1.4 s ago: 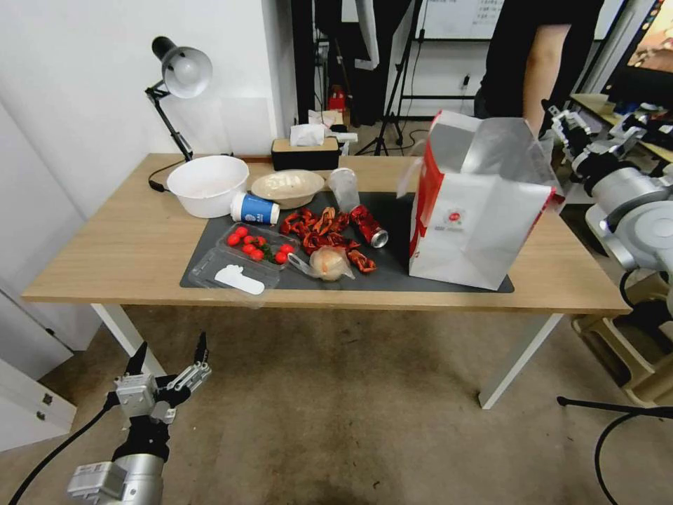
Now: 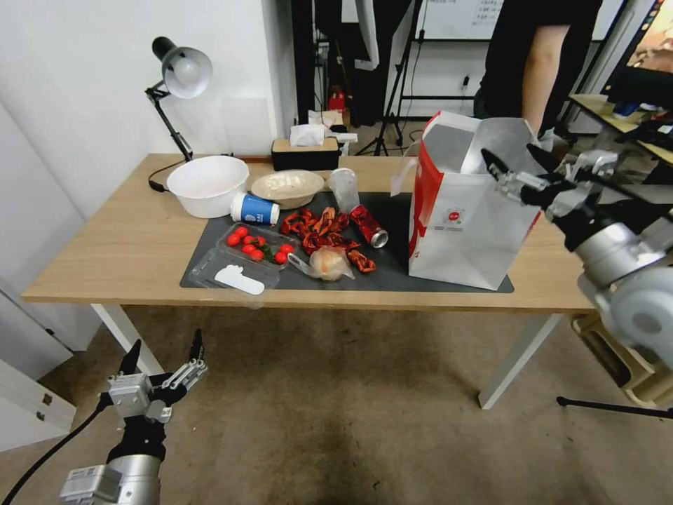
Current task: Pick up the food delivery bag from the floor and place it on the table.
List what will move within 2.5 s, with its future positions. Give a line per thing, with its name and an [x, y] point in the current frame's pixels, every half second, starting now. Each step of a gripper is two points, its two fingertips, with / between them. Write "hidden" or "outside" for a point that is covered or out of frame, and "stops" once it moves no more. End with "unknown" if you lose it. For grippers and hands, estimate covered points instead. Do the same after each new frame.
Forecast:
robot's right gripper: [526, 152]/[477, 163] [515, 204]/[462, 217] [536, 267]/[486, 269] [531, 307]/[484, 304] [531, 317]/[485, 311] [529, 321]/[484, 315]

